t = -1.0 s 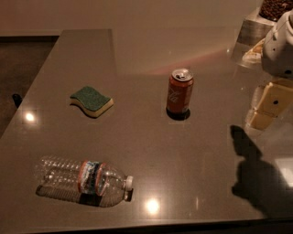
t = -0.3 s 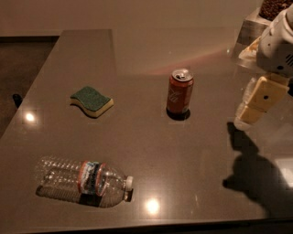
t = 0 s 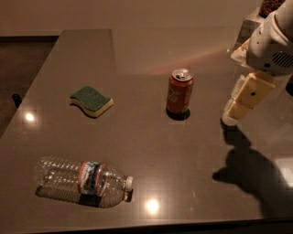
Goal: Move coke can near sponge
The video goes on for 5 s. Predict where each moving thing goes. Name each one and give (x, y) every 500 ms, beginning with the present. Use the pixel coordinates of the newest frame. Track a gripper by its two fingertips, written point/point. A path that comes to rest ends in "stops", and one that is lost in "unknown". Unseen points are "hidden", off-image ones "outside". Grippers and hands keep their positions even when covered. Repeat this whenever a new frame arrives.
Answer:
red coke can: (180, 92) (180, 92) (180, 92) (180, 92) (180, 92) (178, 93) (172, 94) (151, 96) (130, 99) (120, 95) (118, 93)
robot gripper: (228, 121)/(233, 56) (210, 114)/(221, 56) (192, 108)/(206, 55) (184, 108)/(197, 57) (176, 108)/(190, 60) (171, 100)/(178, 71) (167, 95)/(171, 76) (146, 97)/(149, 78) (125, 100)/(128, 80) (115, 97)/(117, 77) (113, 95)/(115, 75)

